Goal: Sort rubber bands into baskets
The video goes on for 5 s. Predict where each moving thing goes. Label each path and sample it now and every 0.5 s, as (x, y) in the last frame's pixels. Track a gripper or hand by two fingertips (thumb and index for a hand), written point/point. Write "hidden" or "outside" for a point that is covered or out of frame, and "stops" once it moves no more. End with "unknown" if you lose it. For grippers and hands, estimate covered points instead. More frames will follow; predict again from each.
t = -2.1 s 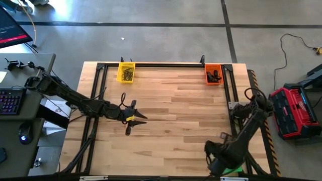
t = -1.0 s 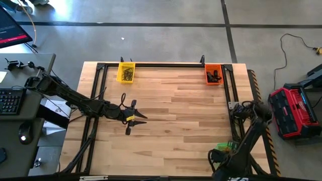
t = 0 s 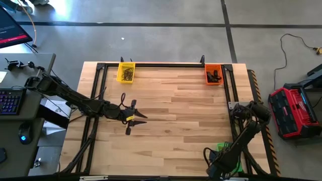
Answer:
robot's left gripper: (148, 119)/(147, 122) (149, 114)/(149, 115) (149, 109)/(149, 109) (143, 103)/(143, 103) (135, 102)/(135, 102) (131, 99)/(131, 99) (127, 93)/(127, 93) (124, 89)/(124, 89) stops
robot's right gripper: (230, 164)/(231, 159) (216, 147)/(216, 146) (195, 127)/(195, 127) (180, 111)/(180, 111) (183, 104)/(183, 104) (193, 98)/(193, 98) (200, 95)/(200, 95) (201, 92)/(201, 92) (203, 90)/(203, 90) stops

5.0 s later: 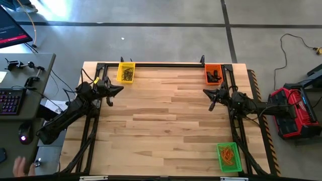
human hand: (14, 170)/(18, 157) (12, 149)/(14, 138) (11, 148)/(15, 135) (10, 148)/(17, 132) (9, 147)/(19, 129) stops

